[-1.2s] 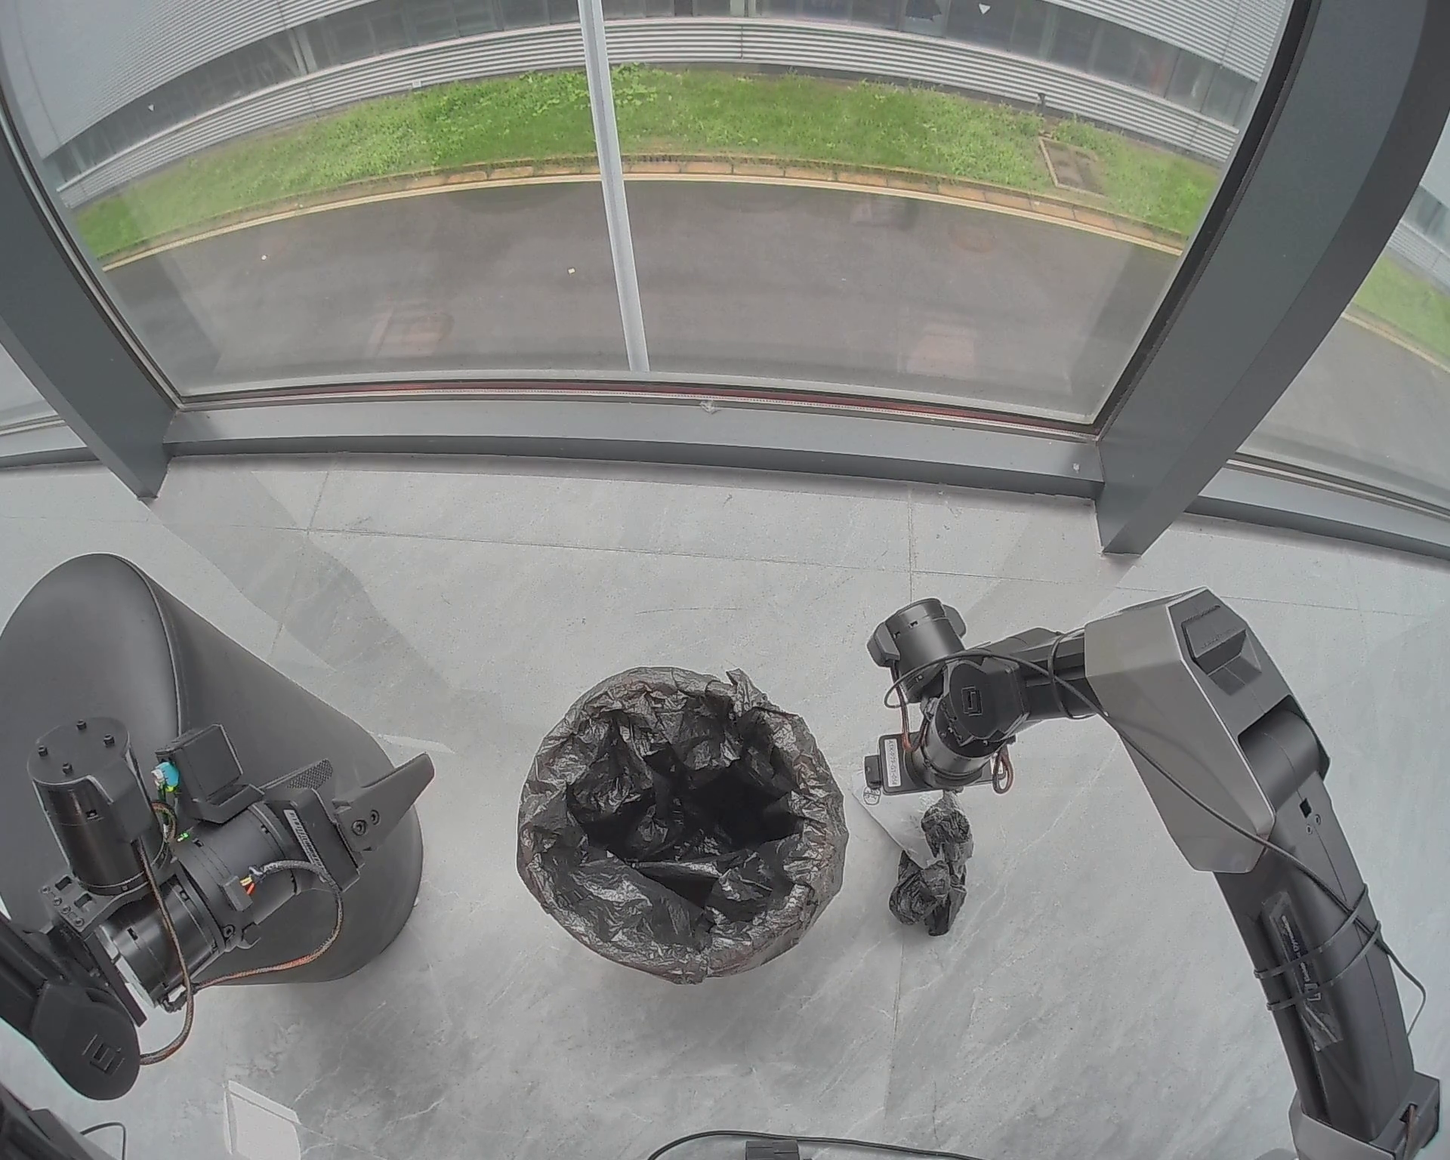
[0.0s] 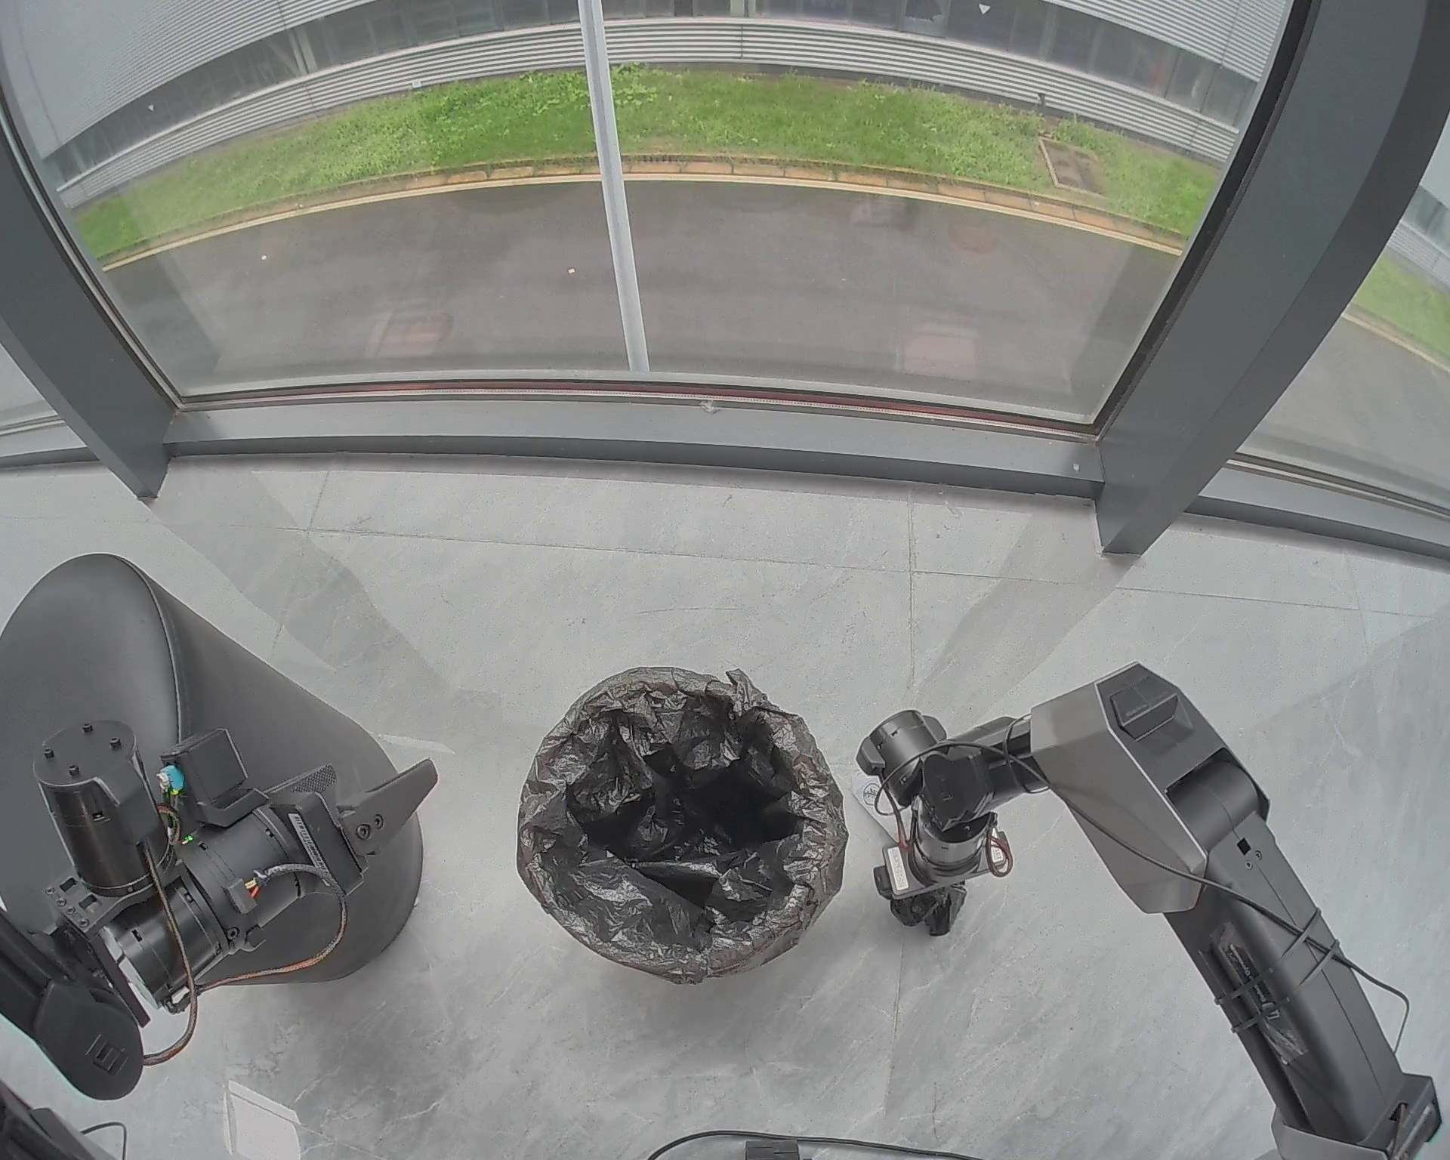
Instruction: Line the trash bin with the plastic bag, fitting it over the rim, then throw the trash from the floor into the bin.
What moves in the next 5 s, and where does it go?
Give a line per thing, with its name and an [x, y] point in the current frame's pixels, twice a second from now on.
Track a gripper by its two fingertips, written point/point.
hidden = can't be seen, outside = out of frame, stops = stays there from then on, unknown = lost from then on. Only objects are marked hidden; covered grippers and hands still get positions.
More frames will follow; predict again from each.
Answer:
crumpled black plastic bag: [934, 868] [934, 866] [929, 861] [936, 855] [945, 761] [906, 702] [770, 843] [751, 838] [731, 832] [711, 827] [708, 832]
white translucent plastic wrapper: [906, 816] [905, 814] [897, 809] [894, 804] [874, 714] [782, 637] [628, 770] [617, 772] [606, 773] stops
robot's right gripper: [895, 896]/[982, 871] [890, 902]/[973, 872] [897, 856]/[970, 834] [934, 842]/[940, 840] [950, 744]/[957, 741] [897, 684]/[905, 677] [761, 809]/[770, 802] [604, 795]/[611, 788] [673, 774]/[680, 768] [641, 814]/[728, 741] [602, 850]/[703, 773]

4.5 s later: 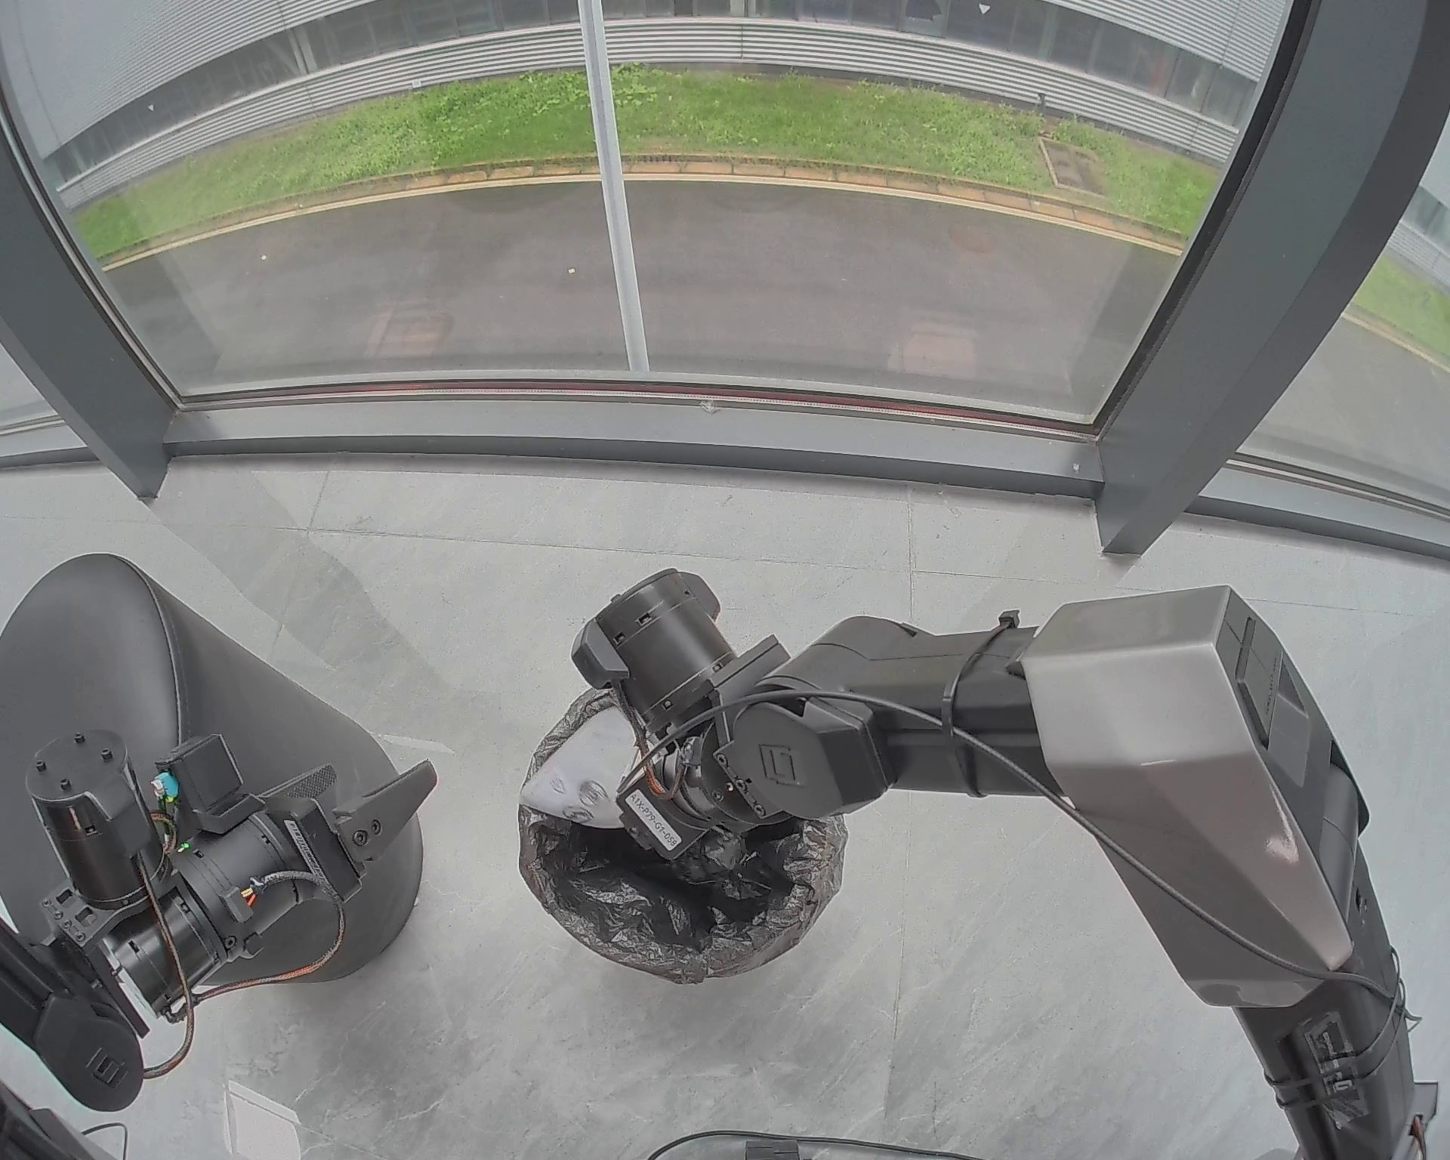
white translucent plastic wrapper: [596, 775] [603, 783] [610, 791] [616, 797] [616, 797] [616, 800] [616, 810] [623, 817] [641, 818] stops
robot's right gripper: [641, 814]/[728, 741] [602, 850]/[703, 773] [593, 857]/[681, 774] [606, 820]/[696, 733] [634, 791]/[678, 750] [655, 791]/[658, 789] [633, 768]/[635, 765] [643, 795]/[646, 793] [679, 807]/[682, 805] [692, 821]/[695, 819] [701, 802]/[704, 799]

